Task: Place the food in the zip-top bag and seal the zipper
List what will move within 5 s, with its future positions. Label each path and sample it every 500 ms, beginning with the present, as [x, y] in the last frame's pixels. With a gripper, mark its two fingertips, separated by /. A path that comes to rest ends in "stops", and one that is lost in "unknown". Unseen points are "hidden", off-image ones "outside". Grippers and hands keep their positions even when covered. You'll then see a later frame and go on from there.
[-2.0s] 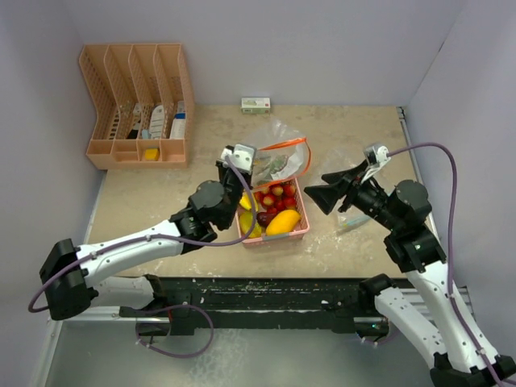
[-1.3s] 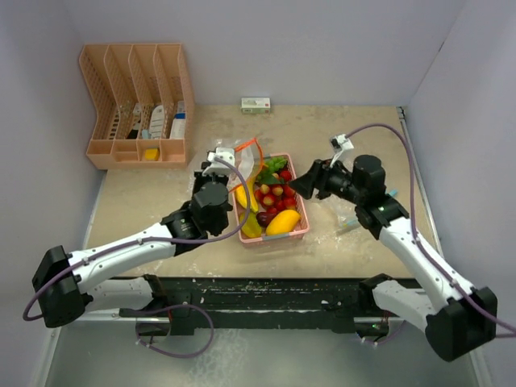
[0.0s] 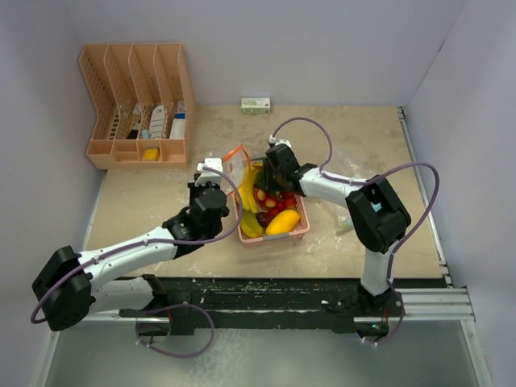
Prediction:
clear zip-top bag with orange zipper: [227, 173] [231, 173] [236, 173] [239, 171] [241, 170] [237, 172] [228, 176] [223, 177] [227, 177] stops
red lychee bunch with leaves: [275, 196] [285, 184] [288, 176] [282, 176] [274, 175] [265, 178] [260, 189] [263, 189] [268, 194] stops
robot's left gripper: [199, 177]/[199, 177] [201, 177]/[201, 177] [213, 175]/[213, 175] [224, 176]/[224, 176] [228, 174]/[228, 174] [235, 176]/[235, 176] [236, 176]/[236, 176] [246, 179]/[246, 179] [250, 183]/[250, 183] stops
robot's right gripper: [265, 186]/[273, 185] [274, 162]/[284, 162] [283, 167]/[293, 165] [274, 157]/[282, 154] [262, 155]/[268, 152] [255, 161]/[259, 159] [254, 175]/[258, 174] [260, 171]/[267, 172] [276, 185]/[293, 188] [284, 191]/[303, 190] [283, 201]/[299, 201]

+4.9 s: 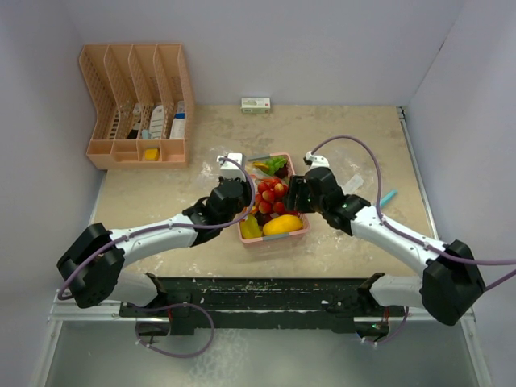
clear zip-top bag with orange zipper: [228, 177] [228, 177] [231, 177] [241, 170] [251, 165] [256, 160] [249, 158] [254, 163] [259, 170] [267, 181] [271, 185]
red lychee bunch with leaves: [270, 197] [268, 195] [272, 187] [277, 177] [281, 169] [279, 164] [278, 168] [280, 167] [286, 162] [291, 168] [292, 175]
robot's left gripper: [252, 183]/[252, 183] [252, 183]/[252, 183] [251, 182]/[251, 182] [255, 180]/[255, 180] [254, 174]/[254, 174] [265, 169]/[265, 169] [262, 162]/[262, 162] [276, 166]/[276, 166] [288, 172]/[288, 172] [288, 197]/[288, 197] [294, 199]/[294, 199]
robot's right gripper: [284, 201]/[300, 200] [279, 205]/[292, 204] [283, 198]/[283, 197] [283, 187]/[284, 186] [300, 185]/[300, 185] [288, 182]/[289, 181] [285, 188]/[285, 188] [284, 184]/[285, 184] [286, 178]/[286, 178] [304, 184]/[305, 184] [302, 191]/[302, 191]

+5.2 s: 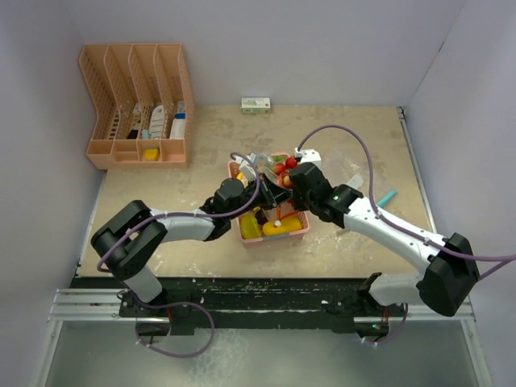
clear zip-top bag with orange zipper: [270, 185] [268, 184] [266, 184] [264, 184] [261, 184] [257, 185] [253, 186] [248, 186] [243, 189] [237, 193] [234, 196]
red lychee bunch with leaves: [289, 178] [290, 180] [289, 182] [286, 183] [284, 184] [278, 187] [272, 189] [268, 190] [264, 192] [259, 196] [255, 198]
robot's left gripper: [294, 193]/[294, 193] [291, 192]/[291, 192] [287, 193]/[287, 193] [286, 193]/[286, 193] [284, 193]/[284, 193] [283, 192]/[283, 192] [283, 188]/[283, 188] [280, 180]/[280, 180] [257, 196]/[257, 196] [240, 195]/[240, 195] [240, 198]/[240, 198]
robot's right gripper: [297, 198]/[298, 198] [289, 193]/[307, 191] [312, 198]/[319, 199] [301, 197]/[306, 197] [297, 193]/[306, 194] [290, 190]/[294, 190] [272, 190]/[273, 190] [268, 185]/[268, 185] [263, 192]/[264, 192] [270, 190]/[276, 188] [277, 210]/[284, 210]

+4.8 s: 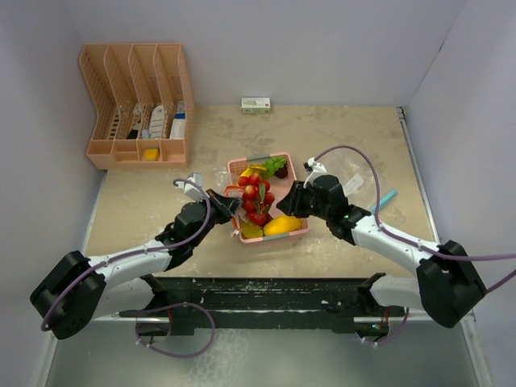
clear zip-top bag with orange zipper: [234, 196] [234, 196] [234, 196] [237, 195] [242, 193] [259, 174] [275, 166] [284, 163] [289, 156] [272, 160] [239, 187]
red lychee bunch with leaves: [256, 198] [254, 198] [252, 198] [252, 197] [253, 191] [262, 172] [277, 166] [282, 166] [289, 166] [267, 169] [232, 196]
robot's left gripper: [240, 198]/[240, 198] [239, 197]/[239, 197] [240, 197]/[240, 197] [241, 197]/[241, 197] [242, 197]/[242, 197] [247, 159]/[247, 159] [256, 155]/[256, 155] [269, 162]/[269, 162] [283, 154]/[283, 154] [245, 136]/[245, 136] [202, 156]/[202, 156]
robot's right gripper: [277, 205]/[283, 205] [275, 207]/[282, 207] [259, 197]/[266, 196] [256, 204]/[264, 202] [260, 202]/[260, 202] [278, 173]/[278, 173] [308, 165]/[308, 165] [316, 153]/[316, 153] [317, 127]/[317, 127] [310, 134]/[310, 134] [280, 177]/[299, 166]

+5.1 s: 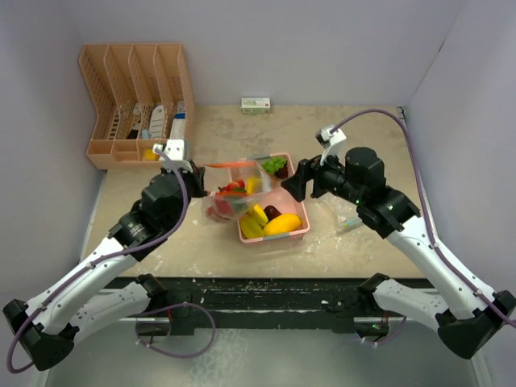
clear zip-top bag with orange zipper: [234, 191] [214, 198] [206, 200] [213, 202] [213, 205] [218, 203] [221, 202] [221, 202] [222, 202] [218, 206] [215, 208]
red lychee bunch with leaves: [227, 200] [202, 204] [194, 205] [203, 205] [203, 206] [208, 206] [210, 206] [210, 206] [210, 205] stops
green grape bunch: [272, 166] [269, 168] [267, 169] [266, 170] [263, 171] [271, 162] [272, 166] [249, 190] [234, 194] [226, 216] [224, 219]
dark purple round fruit: [281, 172] [281, 172] [281, 172] [281, 172] [281, 174] [285, 191] [289, 206] stops
robot's left gripper: [202, 166]/[202, 166] [185, 174]/[185, 174] [183, 175]/[183, 175] [187, 176]/[187, 176] [192, 177]/[192, 177] [194, 177]/[194, 177] [202, 177]/[202, 177] [203, 177]/[203, 177] [202, 176]/[202, 176] [202, 176]/[202, 176] [198, 176]/[198, 176]
robot's right gripper: [283, 182]/[303, 171] [279, 180]/[301, 169] [263, 160]/[286, 161] [261, 159]/[282, 162] [270, 160]/[275, 160] [283, 146]/[283, 146] [285, 143]/[285, 143] [247, 171]/[247, 171] [229, 178]/[230, 177] [227, 186]/[241, 175] [262, 189]/[278, 186]

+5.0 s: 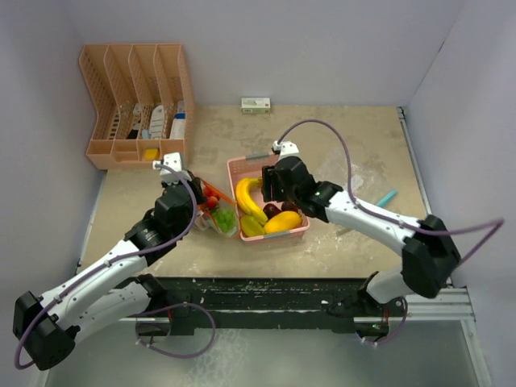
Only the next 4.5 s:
dark red plum: [272, 211] hidden [272, 207] [257, 197] [232, 204] [225, 203] stops
robot's right gripper: [262, 190]/[278, 187] [263, 211]/[279, 207] [267, 206]/[272, 205] [256, 186]/[265, 182] [225, 210]/[232, 204] [216, 193]/[234, 184] [247, 199]/[272, 191] [269, 210]/[294, 206] [271, 205]/[293, 201] [271, 194]/[286, 192]

